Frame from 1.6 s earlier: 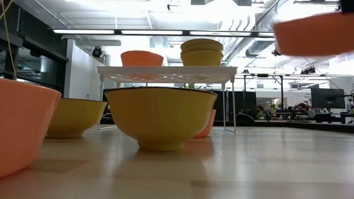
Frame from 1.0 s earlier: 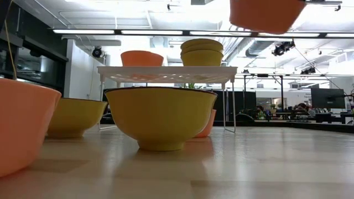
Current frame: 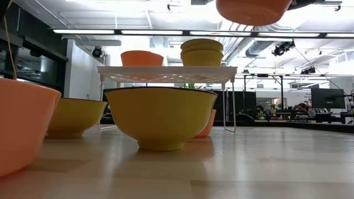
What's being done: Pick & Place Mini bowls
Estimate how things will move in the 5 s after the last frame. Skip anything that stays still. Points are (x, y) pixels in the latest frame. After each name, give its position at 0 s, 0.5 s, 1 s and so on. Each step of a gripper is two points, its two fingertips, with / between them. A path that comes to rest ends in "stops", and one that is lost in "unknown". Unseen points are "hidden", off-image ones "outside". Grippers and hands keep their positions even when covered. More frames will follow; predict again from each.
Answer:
small orange bowl: (254, 3) (250, 2) (246, 0) (237, 0) (226, 0) (189, 16) (152, 33) (144, 47) (143, 50) (142, 57) (142, 60)
robot's left gripper: outside outside outside outside (203, 1)/(203, 1) (155, 9)/(155, 9) (144, 31)/(144, 31) (135, 48)/(135, 48) (133, 51)/(133, 51) (138, 47)/(135, 46) (146, 32)/(143, 29)
robot's right gripper: (270, 13)/(270, 13) (267, 10)/(267, 10) (265, 9)/(265, 9) outside/(258, 5) outside outside/(292, 3) (283, 7)/(290, 28) stops

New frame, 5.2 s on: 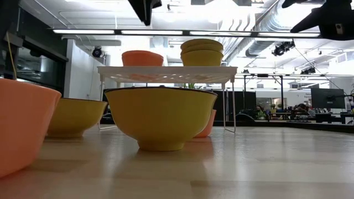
small orange bowl: (192, 123) (192, 123) (192, 123) (192, 123) (192, 123) (192, 123) (196, 123) (203, 123) (227, 124) (238, 91) (264, 67)
robot's left gripper: (146, 24)/(142, 20) outside outside outside outside outside outside outside outside outside outside
robot's right gripper: (285, 9)/(292, 30) (289, 42)/(301, 61) (233, 74)/(250, 92) (212, 77)/(228, 90) (198, 106)/(217, 117) (208, 115)/(227, 123) (214, 118)/(221, 121) (224, 122)/(224, 122) (253, 121)/(253, 121) (267, 94)/(267, 94) (298, 86)/(298, 86)

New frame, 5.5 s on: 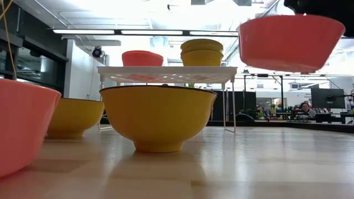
small orange bowl: (290, 44) (299, 17) hidden hidden hidden hidden hidden hidden (207, 0) (200, 0) (185, 0)
robot's right gripper: (305, 56)/(305, 56) (304, 38)/(304, 38) outside outside outside outside outside outside outside outside outside

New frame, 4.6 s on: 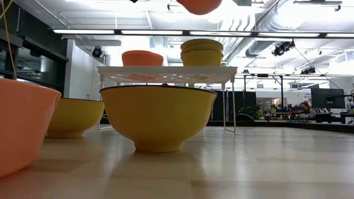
small orange bowl: (199, 0) (181, 0) (164, 0) (148, 5) (141, 28) (138, 45) (141, 52) (142, 56) (142, 58) stops
robot's left gripper: outside outside outside (134, 12)/(134, 12) (132, 42)/(132, 42) (130, 48)/(130, 48) (134, 56)/(134, 56) (135, 58)/(136, 57) (135, 47)/(137, 44) (139, 27)/(139, 25) (143, 26)/(141, 26)
robot's right gripper: outside outside outside outside outside outside/(291, 3) outside/(294, 11) outside/(295, 11) outside/(295, 11) outside/(287, 9) outside/(277, 12)

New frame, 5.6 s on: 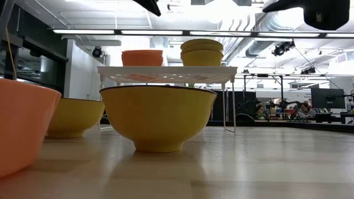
robot's left gripper: (157, 15)/(154, 13) (155, 31)/(153, 29) (147, 50)/(147, 49) (148, 49)/(149, 47) (145, 45)/(146, 44) (148, 43)/(148, 43) (147, 49)/(147, 49) (151, 20)/(151, 20) (145, 6)/(145, 6) (109, 1)/(109, 1) (63, 49)/(63, 49)
robot's right gripper: outside/(265, 9) outside/(263, 3) outside/(263, 3) outside/(262, 1) outside/(263, 1) outside/(262, 2) outside/(264, 1) outside outside outside outside

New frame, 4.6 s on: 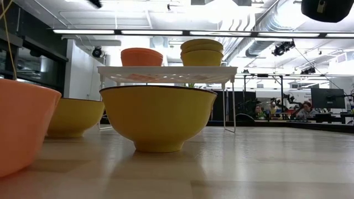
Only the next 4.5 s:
robot's left gripper: (102, 6)/(102, 6) (59, 52)/(59, 52) (59, 70)/(58, 65) (61, 92)/(61, 88) (59, 104)/(60, 100) (68, 107)/(70, 101) (69, 105)/(71, 101) (68, 106)/(69, 102) (67, 105)/(69, 101) (67, 110)/(69, 107)
robot's right gripper: outside outside outside outside outside outside/(291, 1) outside/(289, 2) outside/(292, 2) outside/(295, 1) outside/(292, 5)

